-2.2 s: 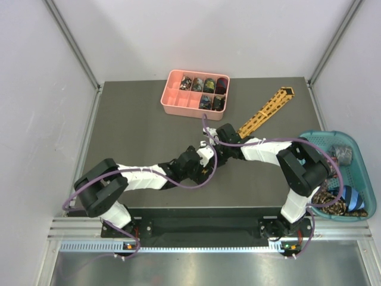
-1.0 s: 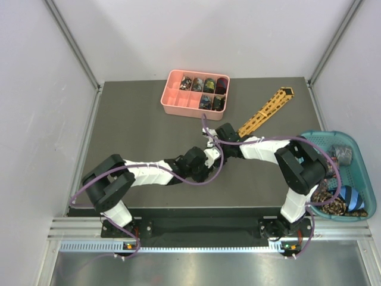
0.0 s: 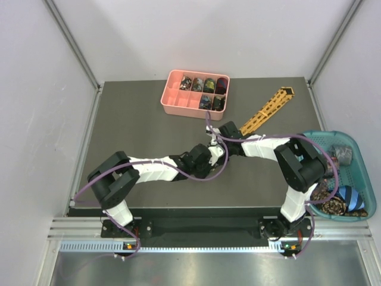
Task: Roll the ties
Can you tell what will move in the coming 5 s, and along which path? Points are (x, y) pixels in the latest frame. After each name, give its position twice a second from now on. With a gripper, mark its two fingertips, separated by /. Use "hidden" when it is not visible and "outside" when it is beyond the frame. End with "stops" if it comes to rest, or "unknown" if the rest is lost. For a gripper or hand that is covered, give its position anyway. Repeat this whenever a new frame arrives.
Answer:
robot's left gripper: (204, 170)/(208, 174) (205, 169)/(209, 174) (205, 170)/(209, 174) (206, 170)/(209, 173) (206, 170)/(209, 174) (205, 171)/(209, 174) (205, 171)/(209, 174) (205, 171)/(209, 174) (205, 170)/(210, 175) (199, 150)/(213, 157) (165, 136)/(182, 131)
robot's right gripper: (207, 168)/(208, 167) (212, 158)/(215, 157) (234, 164)/(238, 163) (230, 166)/(233, 164) (199, 192)/(202, 187) (199, 188)/(203, 182) (199, 177)/(202, 171) (201, 174)/(204, 168) (205, 170)/(206, 169) (205, 170)/(205, 169) (201, 169)/(202, 167)

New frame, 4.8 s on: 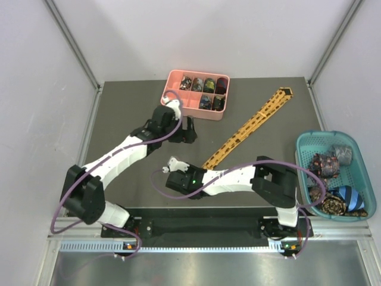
robot's left gripper: (177, 134)/(196, 136) (154, 145)/(168, 135) (166, 149)/(182, 144) (185, 151)/(202, 157) (195, 157)/(209, 167) (200, 154)/(214, 164) (204, 160)/(214, 168) (205, 161)/(210, 166) stops
robot's right gripper: (202, 170)/(203, 168) (204, 168)/(205, 166) (204, 164)/(205, 163) (206, 164)/(207, 163) (206, 161)/(207, 161) (207, 161)/(208, 161) (207, 161)/(208, 161) (207, 161)/(208, 161) (209, 159)/(211, 159) (225, 146)/(230, 146) (238, 150)/(244, 148)

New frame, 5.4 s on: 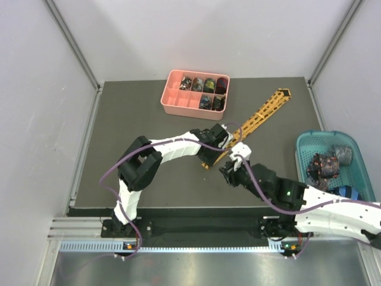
robot's left gripper: (207, 163)/(211, 166) (207, 163)/(210, 166) (207, 163)/(210, 166) (207, 163)/(210, 166) (207, 163)/(210, 166) (207, 163)/(210, 166) (204, 160)/(216, 169) (189, 128)/(206, 131) (158, 136)/(171, 127) (159, 145)/(172, 137) (178, 151)/(193, 154)
robot's right gripper: (220, 167)/(226, 162) (200, 183)/(205, 176) (193, 173)/(198, 166) (199, 166)/(203, 159) (202, 166)/(205, 160) (207, 163)/(208, 161) (208, 163)/(209, 161) (210, 163)/(211, 161) (206, 165)/(208, 163) (205, 162)/(206, 161) (202, 163)/(203, 162)

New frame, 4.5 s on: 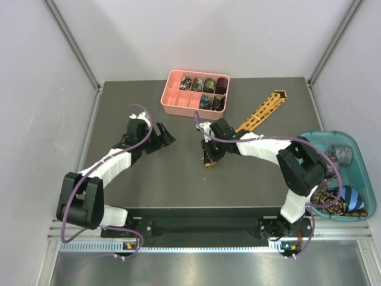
robot's left gripper: (161, 146)/(175, 139) (179, 151)/(195, 155) (195, 154)/(210, 164) (200, 152)/(214, 162) (203, 157)/(211, 165) (203, 157)/(210, 164) (206, 153)/(215, 161) (206, 153)/(215, 161) (207, 155)/(213, 161) stops
robot's right gripper: (205, 162)/(206, 161) (202, 163)/(203, 162) (204, 160)/(204, 160) (206, 158)/(207, 158) (208, 157)/(209, 157) (208, 157)/(209, 157) (209, 157)/(209, 157) (209, 157)/(209, 157) (208, 157)/(210, 157) (210, 152)/(213, 152) (230, 142)/(234, 142)

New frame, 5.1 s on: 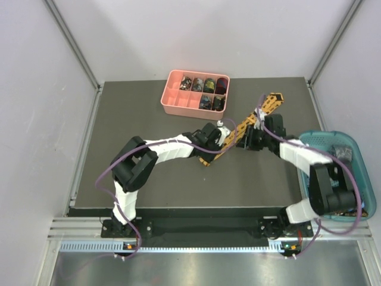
robot's left gripper: (208, 156)/(212, 160) (208, 156)/(212, 160) (208, 157)/(212, 160) (208, 157)/(212, 160) (207, 157)/(212, 160) (207, 157)/(212, 160) (206, 155)/(215, 162) (184, 135)/(202, 138) (161, 140)/(176, 133) (163, 146)/(178, 141) (186, 152)/(201, 159)
robot's right gripper: (237, 145)/(241, 146) (231, 151)/(236, 149) (205, 180)/(209, 174) (196, 176)/(201, 168) (203, 163)/(207, 155) (207, 158)/(209, 155) (208, 158)/(209, 156) (208, 159)/(209, 157) (205, 160)/(206, 158) stops

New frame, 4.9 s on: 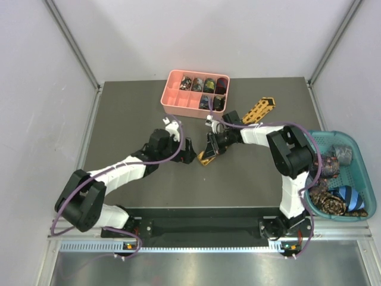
robot's left gripper: (180, 151)/(196, 155) (195, 151)/(210, 162) (196, 152)/(210, 163) (203, 151)/(213, 161) (206, 155)/(211, 161) (204, 154)/(215, 165) (206, 154)/(213, 161) stops
robot's right gripper: (203, 159)/(204, 159) (205, 157)/(206, 157) (207, 156)/(209, 156) (208, 156)/(209, 156) (206, 156)/(210, 156) (209, 156)/(211, 156) (209, 156)/(211, 156) (209, 155)/(212, 155) (215, 147)/(220, 148) (240, 144)/(246, 144) (225, 151)/(232, 148)

